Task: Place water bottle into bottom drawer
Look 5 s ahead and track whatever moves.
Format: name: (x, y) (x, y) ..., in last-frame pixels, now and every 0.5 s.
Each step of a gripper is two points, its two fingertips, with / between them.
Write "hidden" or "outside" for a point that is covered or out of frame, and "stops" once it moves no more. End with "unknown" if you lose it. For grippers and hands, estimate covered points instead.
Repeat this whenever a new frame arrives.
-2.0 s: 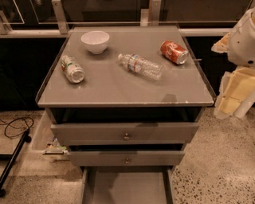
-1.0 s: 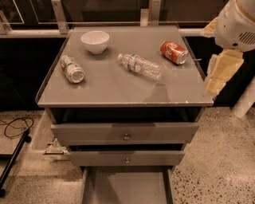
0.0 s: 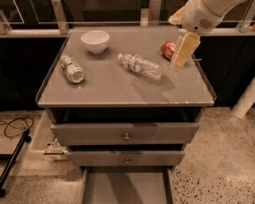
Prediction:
robot gripper with yellow fingers: (174, 69)/(169, 21) (172, 74)/(168, 30) (172, 75)/(168, 31) (165, 85)/(162, 47) (156, 87)/(154, 53) (143, 78)/(147, 47) (136, 75)/(145, 45) (140, 80)/(150, 52) (142, 81)/(152, 55) (144, 77)/(150, 61) (144, 76)/(149, 61)

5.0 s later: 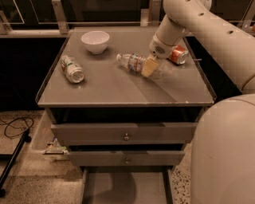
clear plastic water bottle: (141, 65) (145, 67) (156, 69) (169, 77) (175, 95) (181, 113) (175, 144) (173, 153) (163, 162) (150, 171) (137, 180)
robot gripper with yellow fingers: (144, 76)/(149, 61) (147, 78)/(153, 64) (160, 80)/(165, 65) (173, 89)/(179, 71) (179, 109)/(186, 89) (185, 129)/(193, 108) (179, 160)/(186, 141) (177, 169)/(184, 150) (168, 177)/(175, 159) (155, 184)/(161, 167) (142, 192)/(148, 176)

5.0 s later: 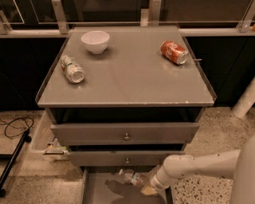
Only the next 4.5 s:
clear plastic water bottle: (137, 180) (138, 178) (137, 180) (133, 184) (131, 186) (132, 187) (133, 188) (131, 189) (129, 188) (128, 190)
robot gripper with yellow fingers: (142, 192)/(148, 176) (142, 190)/(148, 175) (141, 192)/(147, 177) (137, 195)/(143, 180) (133, 197)/(140, 182) (134, 197)/(140, 184) (135, 198)/(141, 186) (133, 199)/(139, 186) stops

